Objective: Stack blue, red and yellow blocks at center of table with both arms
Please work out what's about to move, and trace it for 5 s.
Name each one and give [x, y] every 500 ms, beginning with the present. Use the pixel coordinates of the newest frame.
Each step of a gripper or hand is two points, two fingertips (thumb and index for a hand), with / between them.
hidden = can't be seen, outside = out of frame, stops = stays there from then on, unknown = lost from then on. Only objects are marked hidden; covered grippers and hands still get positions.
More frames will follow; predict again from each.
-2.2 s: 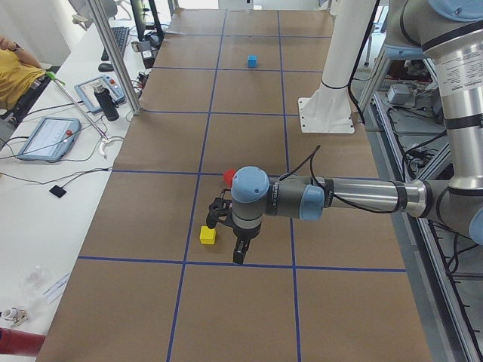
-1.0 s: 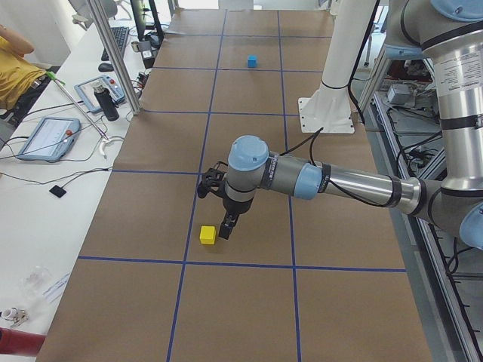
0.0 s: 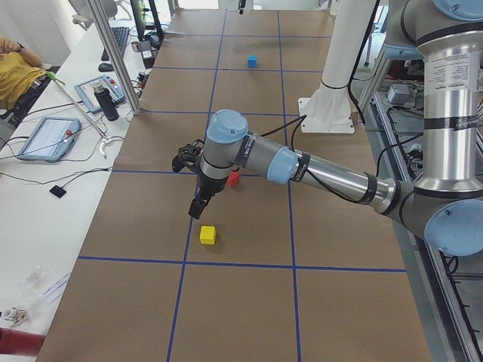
blue block: [252, 62] [252, 62] [252, 62] [252, 62] [248, 63] [242, 70] [233, 88] [235, 97] [238, 106] [239, 111] [239, 111]
human hand: [2, 41]/[0, 45] [2, 41]/[0, 46] [1, 41]/[0, 46] [1, 41]/[0, 45] [1, 41]/[0, 45] [1, 41]/[0, 45] [1, 40]/[0, 44] [1, 35]/[0, 36] [1, 31]/[0, 27] [2, 27]/[0, 23] [4, 26]/[0, 23]
robot's right gripper: [240, 20]/[238, 16] [247, 44]/[248, 38] [253, 62]/[254, 54] [253, 67]/[252, 60] [251, 68]/[251, 63] [240, 75]/[240, 70] [233, 93]/[234, 88] [237, 112]/[237, 107] [239, 116]/[240, 109] [233, 111]/[234, 101] [209, 79]/[210, 70]

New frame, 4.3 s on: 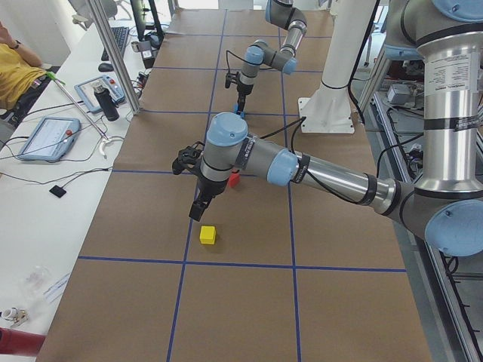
red block: [231, 178] [231, 178] [231, 178] [231, 178] [231, 178] [231, 178] [231, 178] [232, 176] [234, 162] [234, 126] [235, 102]
human hand: [1, 28]/[0, 23] [3, 26]/[0, 23] [5, 25]/[1, 23] [8, 22]/[3, 20] [11, 19]/[7, 16] [8, 13]/[4, 7] [10, 24]/[7, 22] [17, 32]/[18, 33] [22, 14]/[26, 7] stops
robot's left gripper: [196, 219]/[211, 198] [197, 217]/[211, 196] [200, 200]/[216, 181] [213, 185]/[228, 170] [222, 179]/[238, 167] [221, 177]/[236, 166] [222, 181]/[237, 170] [225, 183]/[236, 174] [229, 168]/[237, 161] [228, 130]/[233, 122] [234, 105]/[236, 98]
robot's right gripper: [239, 116]/[239, 107] [219, 96]/[220, 86] [204, 59]/[203, 50] [209, 24]/[205, 18] [226, 6]/[221, 0] [230, 3]/outside [230, 3]/outside [231, 3]/outside [234, 6]/[230, 0] [242, 10]/[239, 4] [243, 10]/[240, 4]

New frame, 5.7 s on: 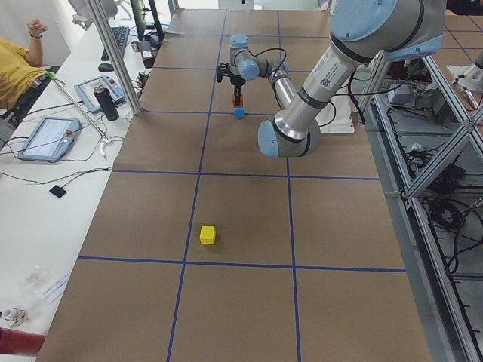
human hand: [29, 25]/[36, 20] [26, 26]/[30, 22] [22, 28]/[24, 23] [18, 29]/[18, 25] [38, 21]/[42, 20] [46, 15]/[52, 16] [25, 15]/[28, 13] [5, 14]/[4, 10] [1, 15]/[0, 10] [9, 20]/[7, 15] [18, 28]/[17, 23]
robot's left gripper: [237, 107]/[238, 100] [238, 107]/[239, 100] [238, 108]/[238, 101] [238, 109]/[239, 102] [238, 108]/[239, 102] [238, 108]/[239, 102] [238, 109]/[238, 102] [239, 108]/[239, 101] [231, 105]/[234, 93] [222, 128]/[230, 116] [212, 174]/[223, 160]

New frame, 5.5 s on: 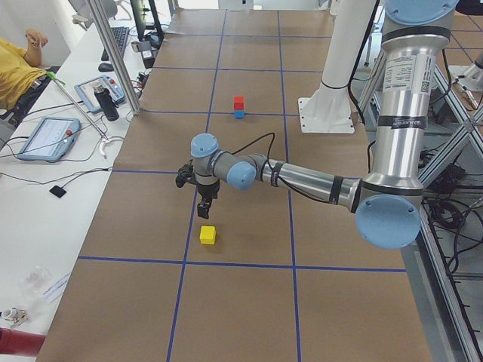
yellow block: [208, 235] [208, 235] [208, 235] [207, 237] [204, 216] [204, 177] [215, 120] [232, 97] [236, 94] stops
human hand: [29, 35]/[28, 31] [53, 20]/[61, 23] [40, 13]/[46, 10] [25, 24]/[28, 19] [18, 20]/[18, 14] [19, 18]/[16, 11] [30, 36]/[28, 31] [30, 38]/[29, 32] [23, 27]/[21, 21] [16, 15]/[12, 7] [10, 14]/[5, 6]
robot's left gripper: [206, 218]/[215, 199] [204, 237]/[212, 218] [203, 243]/[211, 224] [204, 247]/[210, 229] [202, 232]/[207, 221] [198, 180]/[201, 169] [215, 123]/[215, 115] [233, 99]/[232, 92] [240, 97]/[239, 91] stops

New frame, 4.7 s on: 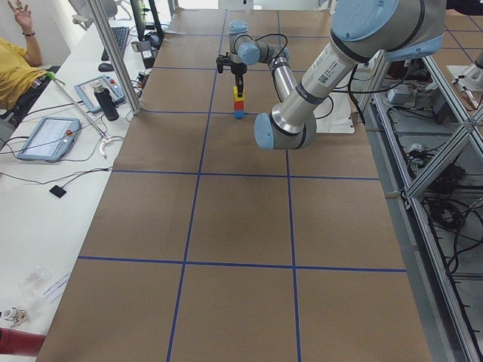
human hand: [14, 10]/[8, 2] [8, 16]/[3, 9] [5, 20]/[1, 13] [4, 21]/[1, 15] [3, 22]/[0, 17] [2, 28]/[0, 24] [1, 35]/[0, 32] [1, 37]/[0, 39] [2, 40]/[0, 44] stops
robot's left gripper: [240, 98]/[239, 92] [239, 99]/[238, 93] [239, 99]/[238, 93] [239, 99]/[239, 92] [239, 100]/[239, 93] [240, 99]/[240, 88] [239, 92]/[240, 80] [216, 123]/[224, 110] [195, 195]/[209, 176] [215, 256]/[228, 232] [228, 272]/[238, 246]

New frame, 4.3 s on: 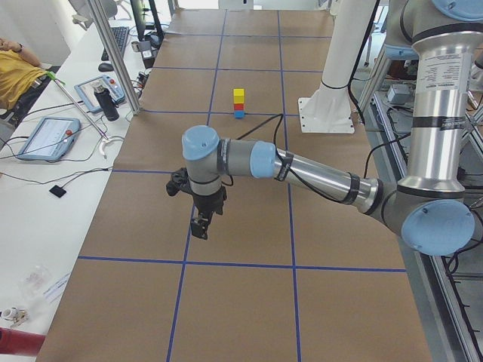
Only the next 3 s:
human hand: [2, 42]/[0, 46] [2, 41]/[0, 45] [2, 40]/[0, 44] [1, 39]/[0, 41] [1, 37]/[0, 36] stops
robot's left gripper: [203, 233]/[218, 212] [226, 268]/[238, 243] [230, 268]/[237, 240] [230, 266]/[235, 237] stops

